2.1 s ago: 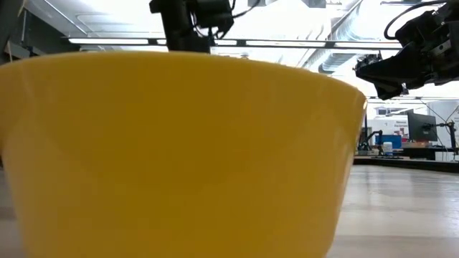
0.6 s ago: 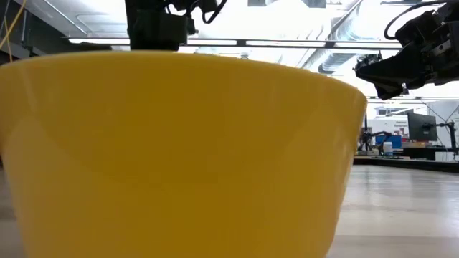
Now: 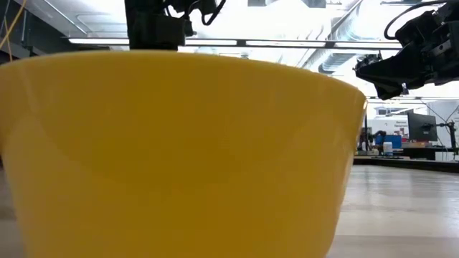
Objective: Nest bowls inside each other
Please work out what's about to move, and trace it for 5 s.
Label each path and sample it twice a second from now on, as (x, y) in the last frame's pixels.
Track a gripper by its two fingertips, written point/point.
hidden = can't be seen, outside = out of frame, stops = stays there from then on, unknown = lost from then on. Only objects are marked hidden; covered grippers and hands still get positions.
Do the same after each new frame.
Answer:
robot's left gripper: (163, 112)/(163, 112) (166, 126)/(165, 127) (168, 126)/(162, 127) (174, 125)/(168, 127) (179, 118)/(173, 119) (174, 103)/(168, 104) (155, 76)/(149, 76) (146, 38)/(139, 37) (132, 44)/(125, 43) (126, 46)/(119, 45) (117, 52)/(110, 51)
robot's right gripper: (358, 72)/(356, 74) (358, 72)/(356, 74) (358, 72)/(356, 74) (358, 72)/(356, 74) (358, 72)/(356, 74) (358, 73)/(356, 74) (357, 75)/(355, 76) (357, 80)/(355, 81) (357, 88)/(355, 89) (357, 94)/(355, 95) (357, 94)/(355, 95)

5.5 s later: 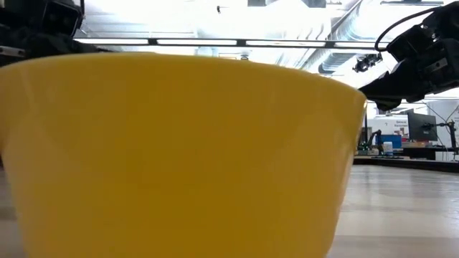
robot's left gripper: (106, 59)/(99, 58) (100, 59)/(93, 58) (97, 51)/(90, 50) (109, 74)/(104, 72) (104, 79)/(99, 78) stops
robot's right gripper: (357, 94)/(355, 95) (357, 94)/(355, 95) (357, 94)/(355, 95) (357, 94)/(355, 95) (357, 94)/(355, 95) (357, 94)/(355, 95) (357, 94)/(355, 95) (357, 94)/(355, 95) (357, 94)/(355, 95) (354, 92)/(352, 93) (348, 48)/(346, 50)

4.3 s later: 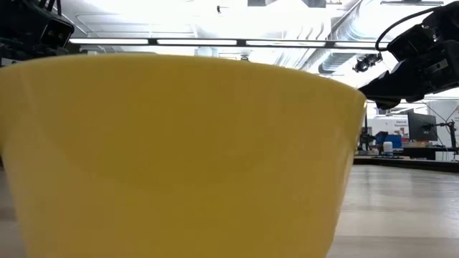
robot's right gripper: (356, 94)/(354, 95) (349, 57)/(347, 58) (335, 33)/(334, 35) (296, 33)/(295, 35) (263, 41)/(262, 42) (261, 72)/(260, 73) (244, 81)/(243, 82) (241, 73)/(240, 74) (239, 74)/(238, 75) (233, 80)/(233, 81) (231, 82)/(232, 84)

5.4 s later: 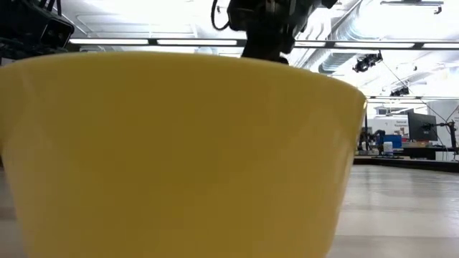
robot's right gripper: (234, 81)/(235, 84) (229, 94)/(229, 97) (232, 93)/(236, 106) (239, 102)/(244, 114) (240, 119)/(247, 127) (243, 126)/(250, 133) (245, 134)/(252, 140) (244, 145)/(251, 151) (241, 144)/(248, 150) (242, 146)/(246, 149) (238, 156)/(241, 158)

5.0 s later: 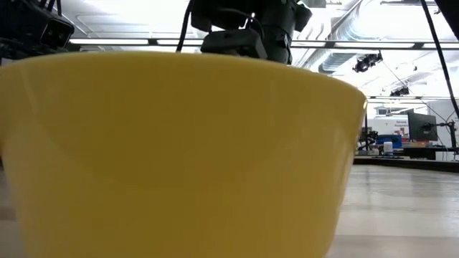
translucent purple bowl: hidden hidden hidden hidden hidden hidden hidden (210, 59) (206, 61) (201, 65) (196, 68)
robot's right gripper: (238, 156)/(241, 158) (237, 156)/(239, 157) (236, 152)/(238, 154) (237, 152)/(237, 153) (234, 152)/(234, 152) (219, 113)/(219, 113) (226, 87)/(226, 87) (218, 75)/(218, 75) (192, 67)/(192, 67) (195, 73)/(195, 73) (200, 62)/(200, 62)

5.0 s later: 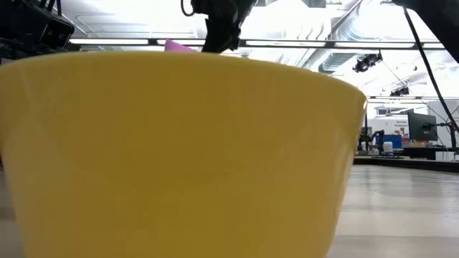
robot's right gripper: (200, 62)/(200, 62) (210, 78)/(210, 78) (206, 98)/(206, 98) (210, 99)/(210, 99) (209, 102)/(209, 102) (224, 107)/(224, 107) (218, 111)/(218, 111) (216, 122)/(216, 122) (216, 122)/(217, 122) (213, 129)/(214, 130) (210, 129)/(213, 130)

